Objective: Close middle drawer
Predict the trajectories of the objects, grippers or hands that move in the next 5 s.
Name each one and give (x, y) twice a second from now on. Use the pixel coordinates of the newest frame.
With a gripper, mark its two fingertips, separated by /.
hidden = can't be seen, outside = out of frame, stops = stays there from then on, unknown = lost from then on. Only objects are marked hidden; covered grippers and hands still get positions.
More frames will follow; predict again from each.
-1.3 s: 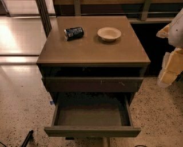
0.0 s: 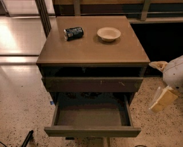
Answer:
gray middle drawer: (92, 115) (92, 115) (92, 115) (92, 115) (92, 115) (92, 115) (92, 115) (92, 115) (93, 115) (93, 111) (93, 108)
robot gripper: (149, 64)/(149, 111) (144, 75)/(137, 111) (139, 84)/(133, 103) (135, 95)/(133, 100) (134, 108)/(133, 112) (133, 122)/(133, 125) (131, 131)/(130, 133) (127, 135)/(127, 137) (125, 134)/(125, 136) (121, 128)/(121, 130) (120, 123)/(120, 125)

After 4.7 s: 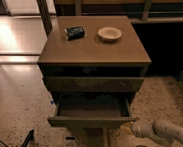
gray middle drawer: (93, 110) (93, 107) (92, 105) (92, 103) (93, 102) stops
robot gripper: (120, 126)/(120, 128) (120, 122)/(120, 124) (119, 118)/(119, 120) (117, 112)/(117, 114) (113, 107)/(113, 109) (113, 105)/(113, 107) (113, 104)/(113, 106) (115, 105)/(115, 107) (118, 108)/(118, 110) (125, 116)/(125, 118) (125, 116)/(125, 118)

